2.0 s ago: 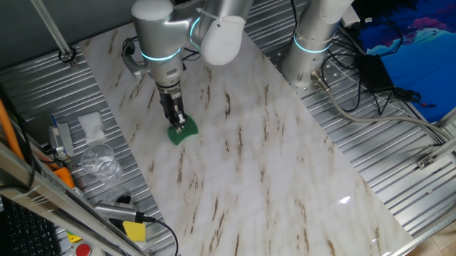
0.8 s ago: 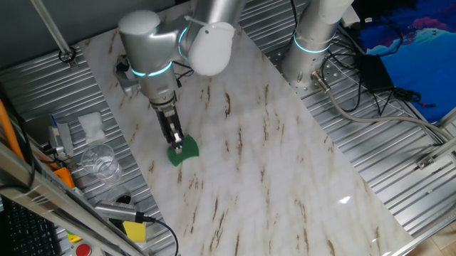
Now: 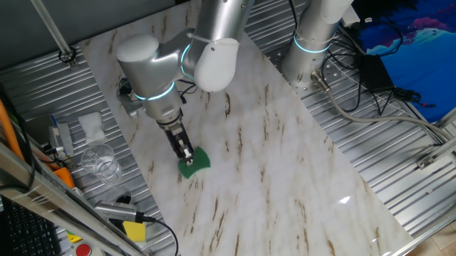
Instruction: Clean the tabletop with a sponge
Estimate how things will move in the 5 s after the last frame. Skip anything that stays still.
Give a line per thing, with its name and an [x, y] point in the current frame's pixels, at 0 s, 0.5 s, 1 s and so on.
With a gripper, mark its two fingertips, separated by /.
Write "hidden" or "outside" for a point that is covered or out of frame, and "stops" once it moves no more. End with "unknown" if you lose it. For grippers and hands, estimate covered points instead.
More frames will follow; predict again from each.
green sponge: [194, 164] [195, 156] [191, 143] [187, 132] [185, 122] [183, 110] [176, 107] [162, 116] [165, 127] [176, 140] [181, 139]
gripper: [190, 163]/[189, 162] [193, 158]/[192, 156] [186, 144]/[184, 142] [181, 131]/[180, 130] [180, 121]/[178, 120] [180, 108]/[178, 107] [171, 108]/[170, 107] [157, 119]/[156, 118] [159, 130]/[157, 130] [170, 143]/[169, 142] [178, 142]/[176, 140]

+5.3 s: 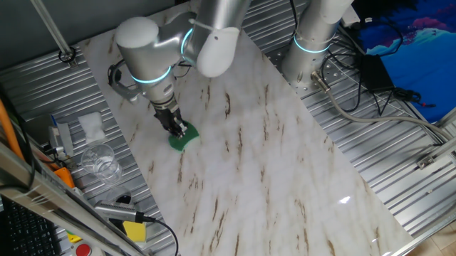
green sponge: [184, 137] [181, 130] [176, 120] [168, 114] [167, 121] [167, 127] [174, 134] [180, 138] stops
gripper: [179, 138]/[177, 137] [175, 129]/[174, 128] [169, 120]/[168, 119] [161, 115]/[159, 114] [156, 124]/[154, 123] [163, 130]/[162, 129] [171, 136]/[169, 135] [177, 141]/[175, 140] stops

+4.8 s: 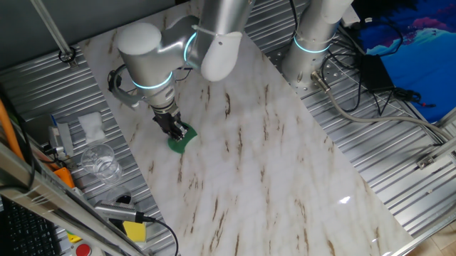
green sponge: [182, 138] [182, 138] [182, 138] [182, 138] [182, 138] [182, 139] [184, 137] [180, 129] [176, 122] [175, 120] [173, 118]
gripper: [178, 140]/[176, 139] [178, 140]/[176, 139] [178, 140]/[176, 139] [178, 140]/[176, 139] [178, 141]/[176, 140] [178, 141]/[176, 140] [179, 137]/[177, 136] [174, 130]/[173, 129] [170, 122]/[168, 121] [167, 116]/[166, 116] [167, 116]/[166, 116]

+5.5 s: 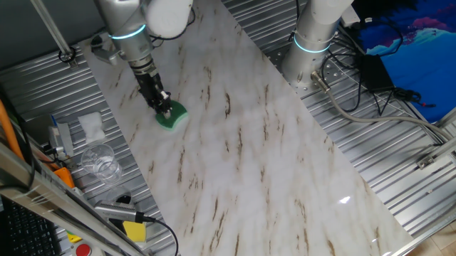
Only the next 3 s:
gripper: [166, 116]/[164, 115] [159, 121]/[148, 117] [146, 129]/[134, 124] [143, 125]/[142, 125] [141, 125]/[141, 125] [126, 108]/[126, 108] [118, 96]/[118, 96]

